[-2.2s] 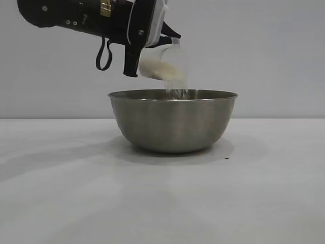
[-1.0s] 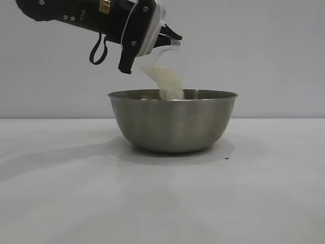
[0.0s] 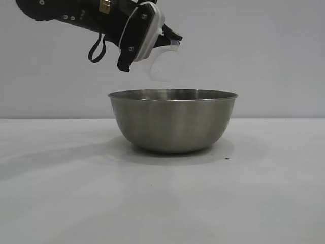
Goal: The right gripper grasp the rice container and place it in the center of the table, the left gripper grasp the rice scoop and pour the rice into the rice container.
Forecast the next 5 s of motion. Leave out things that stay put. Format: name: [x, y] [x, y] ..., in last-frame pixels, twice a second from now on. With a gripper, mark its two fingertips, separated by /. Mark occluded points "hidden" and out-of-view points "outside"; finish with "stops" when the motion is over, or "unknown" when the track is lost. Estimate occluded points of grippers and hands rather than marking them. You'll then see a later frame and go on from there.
clear plastic measuring cup: [161, 60] [162, 54] [161, 42] [142, 35] [121, 41] [96, 57] [73, 74] [69, 86] [66, 110] [67, 117] [69, 121]
robot's left gripper: [182, 41]/[182, 41] [182, 40]/[182, 40] [178, 21]/[178, 21] [142, 13]/[142, 13] [118, 27]/[118, 27] [81, 49]/[81, 49] [57, 64]/[57, 64] [53, 78]/[53, 78] [49, 99]/[49, 99] [49, 106]/[49, 106] [48, 110]/[48, 110]

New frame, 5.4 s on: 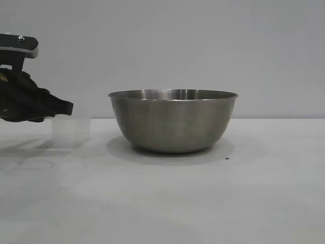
robot's left gripper: [44, 111]/[52, 112] [34, 112]/[49, 114] outside/[2, 131] outside outside outside outside outside outside outside outside

